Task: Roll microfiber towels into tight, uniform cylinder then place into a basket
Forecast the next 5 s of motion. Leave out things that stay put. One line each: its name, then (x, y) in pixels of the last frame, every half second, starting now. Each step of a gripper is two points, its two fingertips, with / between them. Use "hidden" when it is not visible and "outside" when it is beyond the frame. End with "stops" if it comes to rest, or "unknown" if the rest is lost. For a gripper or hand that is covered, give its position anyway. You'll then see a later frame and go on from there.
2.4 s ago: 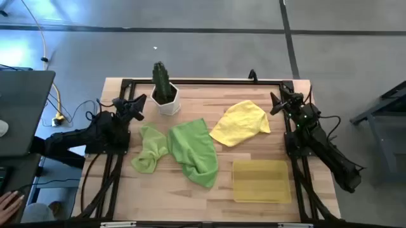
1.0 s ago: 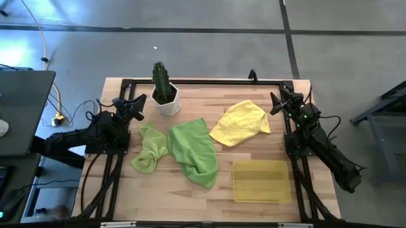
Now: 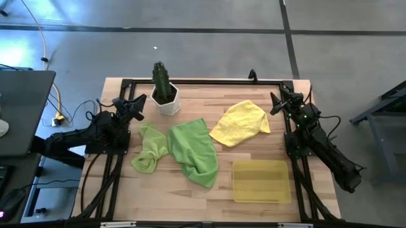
robot's right gripper: (271, 93)/(279, 89) (271, 93)/(279, 89) (271, 93)/(279, 89) (271, 93)/(279, 89) (271, 93)/(279, 89) (271, 93)/(279, 89) (273, 89)/(280, 86) (275, 87)/(281, 85) (284, 83)/(290, 78) (271, 74)/(279, 70) (252, 82)/(259, 75)

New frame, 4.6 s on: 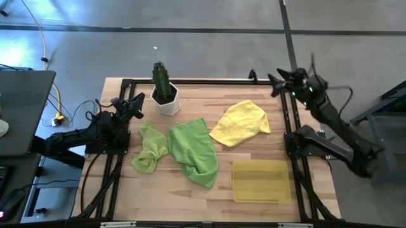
yellow microfiber towel: (240, 124) (240, 124) (240, 124) (240, 124) (235, 123) (218, 121) (217, 121) (216, 120) stops
robot's left gripper: (144, 93)/(145, 94) (144, 94)/(145, 94) (145, 94)/(146, 95) (145, 94)/(146, 95) (145, 94)/(146, 95) (145, 94)/(146, 95) (158, 113)/(158, 115) (163, 124)/(162, 127) (171, 130)/(171, 133) (187, 142)/(187, 146) (188, 154)/(188, 157)
robot's right gripper: (267, 74)/(275, 69) (248, 86)/(256, 79) (240, 111)/(246, 103) (243, 130)/(250, 122) (237, 132)/(242, 124) (215, 129)/(220, 121) (225, 124)/(229, 115) (220, 128)/(225, 120) (214, 127)/(219, 119) (213, 130)/(217, 122) (214, 135)/(218, 127)

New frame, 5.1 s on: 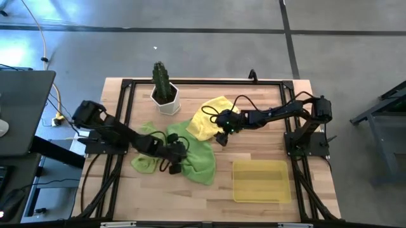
large green microfiber towel: (191, 151) (167, 154) (161, 157) (156, 161) stops
light green microfiber towel: (150, 149) (137, 149) (134, 149) stops
robot's left gripper: (185, 154)/(186, 157) (155, 157)/(156, 160) (144, 157)/(145, 160) (171, 144)/(172, 148) (185, 134)/(186, 137) (186, 125)/(187, 128) (185, 123)/(187, 127) (185, 123)/(187, 127) (187, 123)/(188, 127) (189, 123)/(191, 126) (195, 122)/(196, 125)
robot's right gripper: (214, 136)/(218, 127) (214, 135)/(218, 126) (214, 135)/(217, 126) (224, 132)/(228, 123) (236, 129)/(241, 120) (238, 131)/(243, 122) (236, 131)/(239, 122) (237, 134)/(240, 125) (237, 132)/(238, 130) (237, 128)/(238, 128) (228, 107)/(228, 107)

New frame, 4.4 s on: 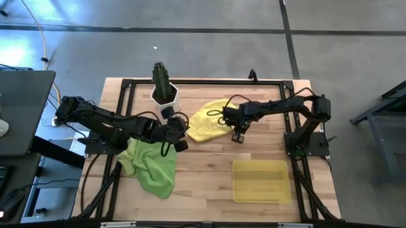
yellow microfiber towel: (211, 121) (214, 114) (216, 107) (219, 101) (217, 102) (217, 105) (220, 111) (222, 116) stops
robot's left gripper: (189, 123)/(190, 126) (194, 122)/(195, 125) (208, 123)/(209, 127) (223, 125)/(223, 129) (198, 94)/(201, 96) (213, 116)/(215, 119) (220, 112)/(222, 115) (219, 107)/(222, 110) (223, 110)/(225, 114) (220, 105)/(222, 108) (217, 100)/(220, 103)
robot's right gripper: (237, 130)/(237, 130) (230, 111)/(230, 111) (223, 84)/(223, 84) (225, 81)/(225, 81) (226, 88)/(226, 88) (232, 85)/(232, 85) (227, 104)/(227, 104) (225, 108)/(225, 108) stops

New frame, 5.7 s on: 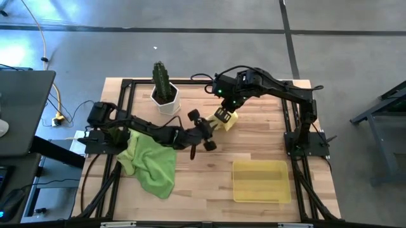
yellow microfiber towel: (223, 119) (221, 126) (217, 130) (216, 130) (218, 130) (221, 131) (222, 131) (222, 131) (222, 131) (221, 131) (220, 128)
robot's left gripper: (216, 121)/(218, 125) (215, 137)/(215, 140) (206, 143)/(206, 146) (204, 141)/(204, 144) (204, 140)/(204, 143) (213, 136)/(213, 139) (213, 135)/(213, 139) (213, 131)/(213, 136) (212, 130)/(212, 134) (212, 129)/(212, 129) (213, 123)/(213, 123)
robot's right gripper: (226, 108)/(226, 108) (219, 119)/(219, 119) (222, 112)/(222, 112) (222, 115)/(222, 115) (229, 115)/(229, 115) (234, 127)/(234, 127) (233, 127)/(233, 127) stops

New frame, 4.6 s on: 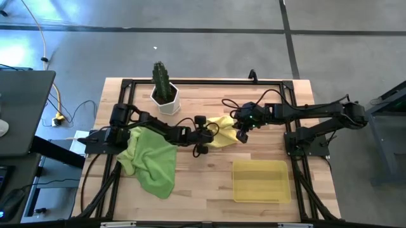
yellow microfiber towel: (221, 131) (219, 127) (217, 123) (216, 117) (214, 110) (214, 117) (212, 130) (210, 132) stops
robot's left gripper: (212, 129)/(212, 129) (211, 120)/(211, 120) (205, 124)/(206, 124) (202, 112)/(202, 112) (194, 84)/(194, 84) (200, 136)/(200, 137) (201, 147)/(201, 147) (200, 150)/(198, 155) (201, 163)/(199, 167) stops
robot's right gripper: (232, 126)/(232, 126) (234, 123)/(234, 123) (238, 132)/(238, 132) (241, 111)/(241, 111) (238, 82)/(238, 82) (235, 135)/(235, 135) (236, 140)/(236, 140) stops

